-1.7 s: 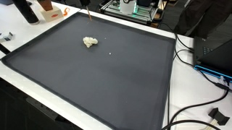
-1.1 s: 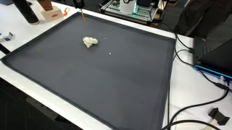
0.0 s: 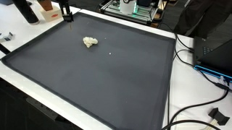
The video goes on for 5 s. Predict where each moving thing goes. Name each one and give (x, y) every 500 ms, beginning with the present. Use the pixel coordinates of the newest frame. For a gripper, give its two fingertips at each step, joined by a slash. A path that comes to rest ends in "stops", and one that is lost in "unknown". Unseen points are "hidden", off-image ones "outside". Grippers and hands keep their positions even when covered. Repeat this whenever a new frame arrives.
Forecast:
wooden stick: (70, 25) (71, 26) (73, 27) (74, 27) (76, 28) (77, 30) (78, 32) (78, 31) (78, 31) (76, 30) (76, 27)
gripper: (68, 19)/(69, 21) (69, 22)/(69, 23) (71, 22)/(72, 24) (73, 22)/(73, 24) (74, 24)/(75, 26) (75, 26)/(76, 28) (76, 27)/(77, 28) (77, 27)/(78, 29) (75, 27)/(77, 28) (72, 24)/(74, 26) (72, 21)/(74, 21)

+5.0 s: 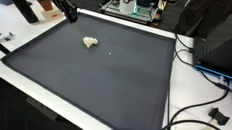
wooden stick: (76, 27) (76, 20) (76, 16) (77, 14) (78, 15) (82, 22) (85, 29) (85, 33) (85, 34) (85, 36) (86, 37)
gripper: (72, 21)/(74, 21) (71, 12)/(73, 13) (72, 5)/(74, 6) (72, 5)/(75, 6) (72, 5)/(75, 6) (78, 16)/(80, 17) (81, 24)/(83, 24) (81, 26)/(83, 27) (81, 28)/(83, 28) (81, 30)/(83, 30) (82, 31)/(84, 31)

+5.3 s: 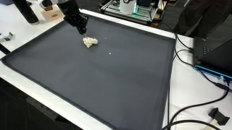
wooden stick: (86, 37) (86, 38) (86, 38) (86, 38) (86, 38) (84, 34) (82, 27) (81, 17) (79, 9) (78, 6) (78, 5)
gripper: (83, 32)/(84, 32) (83, 33)/(85, 34) (83, 34)/(85, 34) (83, 34)/(85, 34) (83, 33)/(85, 34) (81, 29)/(83, 30) (77, 20)/(79, 20) (76, 9)/(79, 9) outside outside outside

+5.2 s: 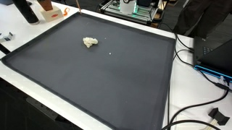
wooden stick: (78, 5) (84, 13) (94, 25) (100, 30) (107, 35) (109, 37) (109, 38) (109, 39) (108, 41) (105, 40) (103, 39)
gripper: outside (78, 5)/(81, 4) (88, 19)/(90, 18) (95, 28)/(97, 26) (101, 31)/(102, 30) (103, 34)/(104, 32) (103, 36)/(105, 34) (104, 36)/(105, 35) (103, 37)/(104, 36) (100, 40)/(101, 39) (98, 39)/(99, 38)

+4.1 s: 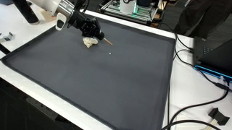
wooden stick: (107, 41) (105, 40) (102, 39) (99, 37) (96, 29) (92, 22) (87, 17) (84, 15) (82, 15) (76, 22) (74, 28)
gripper: (102, 38)/(104, 37) (99, 40)/(101, 39) (97, 38)/(98, 37) (94, 32)/(96, 32) (91, 24)/(92, 23) (87, 15)/(89, 15) (82, 9)/(84, 9) (79, 5)/(82, 5) (79, 4)/(81, 5) (72, 16)/(74, 18) (70, 23)/(71, 25)

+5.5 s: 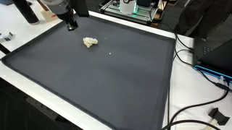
wooden stick: (76, 31) (77, 33) (77, 35) (78, 37) (80, 38) (82, 39) (83, 39) (82, 37) (76, 33) (70, 29) (69, 27)
gripper: (73, 26)/(74, 28) (76, 27)/(76, 29) (77, 28)/(77, 30) (78, 29)/(79, 31) (79, 31)/(80, 33) (79, 31)/(80, 33) (78, 30)/(80, 32) (77, 30)/(79, 31) (73, 27)/(75, 29) (67, 24)/(69, 26) (63, 21)/(65, 22)

